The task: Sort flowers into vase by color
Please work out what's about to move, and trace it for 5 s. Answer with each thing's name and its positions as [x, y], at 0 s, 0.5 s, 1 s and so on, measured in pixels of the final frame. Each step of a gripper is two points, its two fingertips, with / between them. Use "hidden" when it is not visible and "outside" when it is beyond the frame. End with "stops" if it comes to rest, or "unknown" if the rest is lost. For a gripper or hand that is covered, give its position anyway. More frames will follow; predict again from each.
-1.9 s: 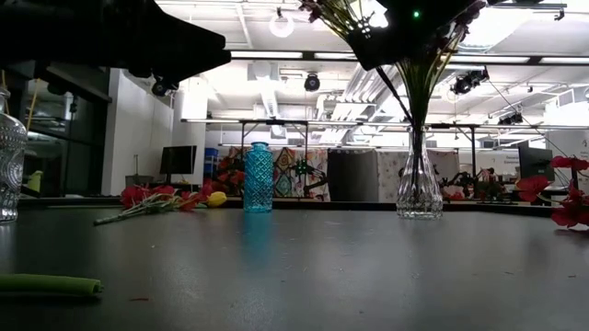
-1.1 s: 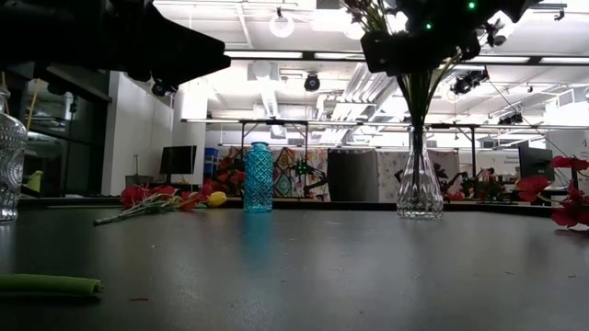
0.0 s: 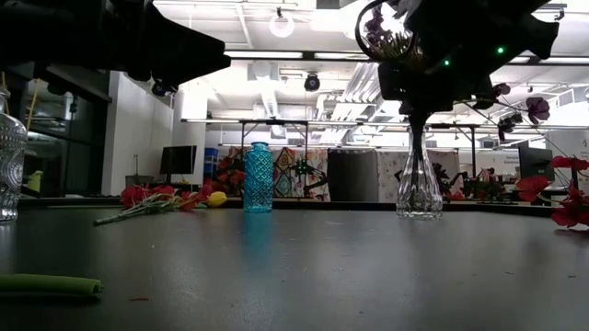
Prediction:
clear ribbed glass vase: [419, 180] [418, 180] [413, 180] [410, 180] [404, 180] [399, 180] [399, 180] [400, 179] [382, 178] stops
purple flower bunch: [396, 63] [390, 66] [386, 58] [383, 56] [382, 57] [381, 58] [384, 59] [384, 59] [366, 57] stops
purple flower bunch: [437, 87] [434, 87] [423, 74] [415, 64] [411, 60] [406, 59] [408, 60] [408, 60] [391, 55] stops
right gripper: [401, 92]/[409, 90] [398, 94]/[405, 92] [378, 78]/[415, 78] [365, 57]/[420, 58] [361, 36]/[420, 38] [364, 30]/[418, 32] [370, 46]/[416, 48] [373, 52]/[412, 53] [368, 29]/[400, 31] outside outside

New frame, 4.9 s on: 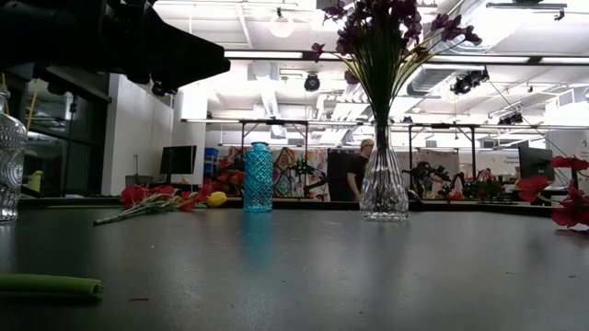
red flower bunch: [567, 191] [567, 191] [567, 191] [568, 191] [569, 191] [553, 179] [497, 127] [367, 22] [214, 40] [225, 28] [285, 10]
left gripper: [223, 51]/[229, 64] [224, 50]/[229, 66] [224, 50]/[229, 66] [223, 52]/[229, 68] [223, 55]/[228, 70] [219, 43]/[225, 60] [211, 17]/[220, 38] outside outside outside [215, 43]/[221, 55]
right gripper: outside outside [416, 53]/[427, 57] outside outside outside outside [428, 14]/[435, 20] outside outside outside

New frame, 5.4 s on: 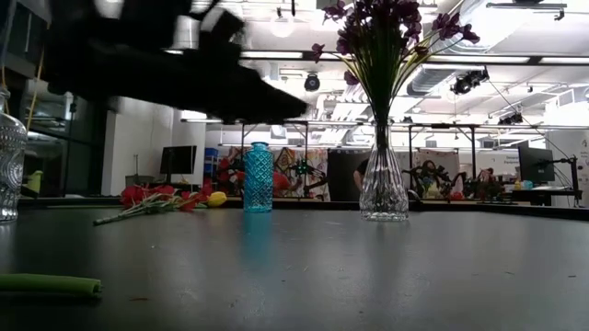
clear ribbed glass vase: [384, 178] [384, 178] [384, 177] [389, 178] [396, 179] [405, 180] [416, 180] stops
purple flower bunch: [367, 57] [367, 57] [369, 60] [374, 61] [380, 63] [390, 67] [401, 72] [406, 74] stops
purple flower bunch: [392, 55] [392, 55] [392, 56] [396, 57] [402, 60] [412, 63] [424, 68] [429, 70] stops
red flower bunch: [293, 5] [306, 2] hidden hidden hidden hidden [307, 3] [304, 7] [249, 23] [260, 39] [262, 50]
left gripper: [305, 107]/[306, 109] [366, 120]/[375, 167] [364, 137]/[371, 187] [370, 128]/[377, 179] [375, 124]/[383, 174] [384, 133]/[391, 181] [396, 150]/[400, 196] [346, 171]/[352, 195] [219, 52]/[221, 56] outside outside
right gripper: outside outside outside outside outside outside outside outside outside [256, 20]/[262, 22] [257, 36]/[263, 38]

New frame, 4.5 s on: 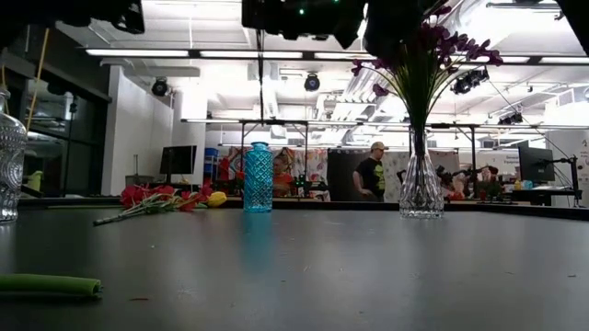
red flower bunch: [260, 39] [262, 50] [263, 62] [262, 73] [264, 77] stops
left gripper: outside outside outside outside [152, 0]/[158, 4] [160, 4]/[165, 10] [164, 2]/[170, 7] outside outside outside outside
right gripper: [256, 20]/[262, 22] [257, 36]/[263, 38] [257, 50]/[264, 52] [256, 60]/[264, 64] [262, 49]/[283, 54] [281, 53]/[299, 77] [144, 80]/[185, 138] [29, 128]/[50, 185] outside outside outside

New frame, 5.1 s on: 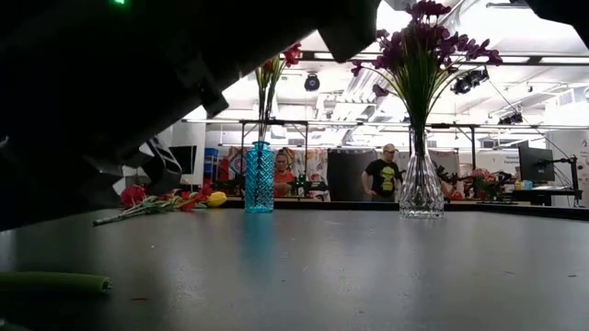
red flower bunch: hidden hidden hidden [177, 181] [234, 67] [293, 26] [247, 18] [242, 17] [237, 18] [218, 26] [194, 41]
thick green flower stem: [54, 282] [74, 273] [94, 264] [109, 257] stops
left gripper: outside outside outside [156, 0]/[162, 4] outside outside outside outside outside outside [198, 14]/[202, 18]
right gripper: outside outside outside [279, 185]/[289, 188] [282, 89]/[286, 94] outside outside outside [220, 0]/[229, 0] [214, 0]/[228, 0] outside

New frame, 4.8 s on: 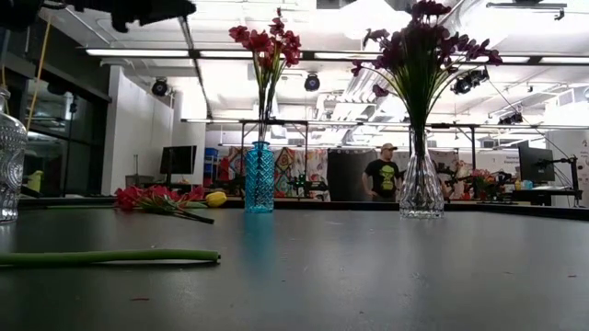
blue glass vase: [260, 178] [260, 178] [260, 178] [260, 178] [260, 178] [260, 178] [250, 177] [243, 178] stops
red flower bunch: [266, 78] [266, 78] [266, 78] [266, 79] [268, 81] [271, 83] [260, 85] [258, 86] stops
red flower bunch: [190, 41] [200, 40] [211, 42] [223, 52] [222, 48] [221, 44] [225, 53] [228, 64] [230, 74] [230, 78] [230, 79]
left gripper: [191, 4]/[195, 8] [208, 30]/[211, 33] [226, 54]/[228, 57] [241, 68]/[243, 71] [239, 67]/[241, 70] [237, 66]/[239, 69] [239, 74]/[242, 77] [241, 89]/[244, 92] [237, 85]/[242, 89] [219, 90]/[224, 94] [191, 101]/[195, 104]

